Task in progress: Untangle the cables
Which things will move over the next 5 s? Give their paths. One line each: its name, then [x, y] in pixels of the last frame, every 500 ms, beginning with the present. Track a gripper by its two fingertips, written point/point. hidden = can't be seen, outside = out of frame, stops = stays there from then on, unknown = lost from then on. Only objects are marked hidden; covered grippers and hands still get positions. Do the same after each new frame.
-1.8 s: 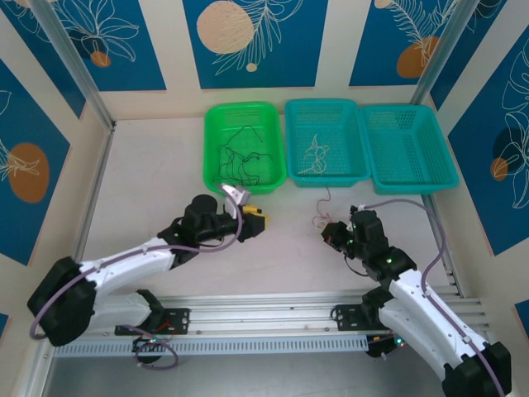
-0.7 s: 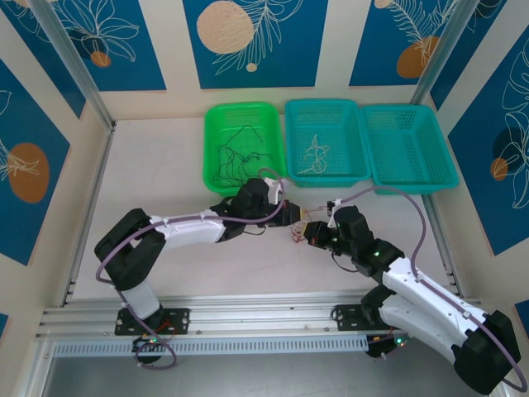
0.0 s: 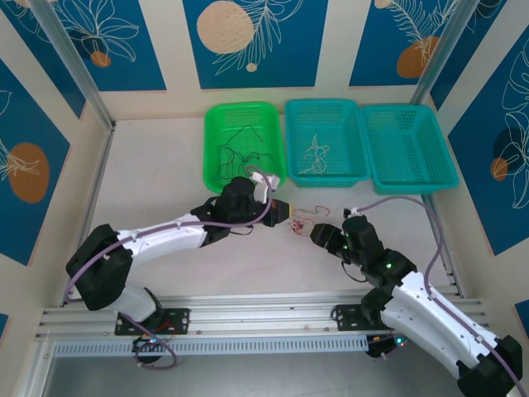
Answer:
white cable: [296, 220] [284, 212] [242, 184] [194, 202] [205, 207] [217, 199] [212, 181] [211, 167] [241, 178] [273, 194] [279, 196]
loose red cable: [308, 218] [299, 218] [276, 196] [188, 229] [212, 227] [226, 219] [242, 214] [273, 208] [303, 206] [302, 186] [300, 191]
bunched red cable: [298, 226] [289, 224] [276, 204] [180, 231] [197, 235] [213, 233] [242, 223] [281, 211] [315, 200] [314, 177] [312, 182]
robot's left gripper: [292, 209]/[292, 209] [290, 210]/[290, 210] [229, 178]/[229, 178] [200, 172]/[200, 172] [214, 184]/[214, 184] [220, 176]/[220, 176] [196, 146]/[196, 146] [129, 120]/[129, 120] [174, 165]/[174, 165] [197, 217]/[215, 220] [247, 194]/[262, 221]
robot's right gripper: [314, 230]/[329, 237] [287, 223]/[305, 230] [310, 223]/[321, 232] [315, 223]/[322, 227] [236, 240]/[251, 228] [204, 236]/[220, 223] [227, 227]/[228, 227] [279, 216]/[280, 217] [314, 208]/[315, 208] [305, 188]/[306, 188] [301, 194]/[301, 194]

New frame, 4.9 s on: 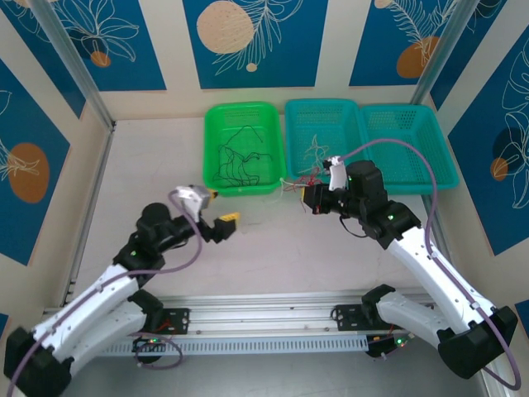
white cable: [279, 197] [277, 193] [268, 185] [250, 162] [288, 137] [316, 135] [316, 145] stops
loose red cable: [301, 189] [297, 196] [300, 206] [327, 219] [334, 219] [335, 219] [334, 213] [307, 207] [270, 203] [257, 199] [256, 204]
bunched red cable: [312, 180] [311, 185] [318, 198] [351, 227] [358, 225] [359, 225] [348, 218] [313, 213] [313, 207] hidden hidden
robot's left gripper: [218, 194]/[238, 213] [269, 193]/[280, 221] [263, 181]/[263, 181] [232, 163]/[232, 163] [279, 100]/[279, 100] [310, 105]/[317, 108] [286, 122]/[309, 138] [270, 196]/[281, 224] [269, 201]/[269, 201] [239, 186]/[239, 186] [242, 192]/[242, 192]
robot's right gripper: [303, 191]/[304, 191] [296, 198]/[297, 198] [311, 205]/[313, 205] [344, 237]/[345, 238] [341, 234]/[342, 235] [341, 237]/[342, 238] [339, 231]/[340, 232] [303, 216]/[304, 216] [284, 223]/[285, 223] [348, 232]/[349, 233] [377, 171]/[378, 172]

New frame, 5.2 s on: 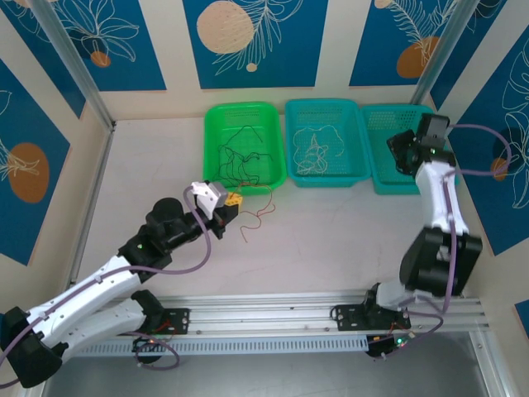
loose red cable: [256, 208] [263, 211] [269, 214] [276, 216] [282, 218] [313, 182] [400, 149] [393, 167] [392, 173] stops
robot's left gripper: [241, 197]/[241, 197] [248, 201]/[248, 201] [260, 200]/[260, 200] [272, 203]/[272, 203] [276, 206]/[276, 206] [259, 188]/[273, 218] [254, 193]/[269, 223] [240, 188]/[261, 215] [171, 197]/[203, 201] [151, 201]/[181, 202] [154, 192]/[182, 192]
robot's right gripper: [393, 143]/[398, 152] [383, 138]/[401, 162] [298, 191]/[313, 195] [264, 207]/[273, 205] [268, 194]/[268, 194] [323, 149]/[323, 149] [418, 122]/[418, 122] [399, 122]/[404, 147] [364, 173]/[385, 187] [339, 195]/[366, 197] [337, 186]/[364, 187]

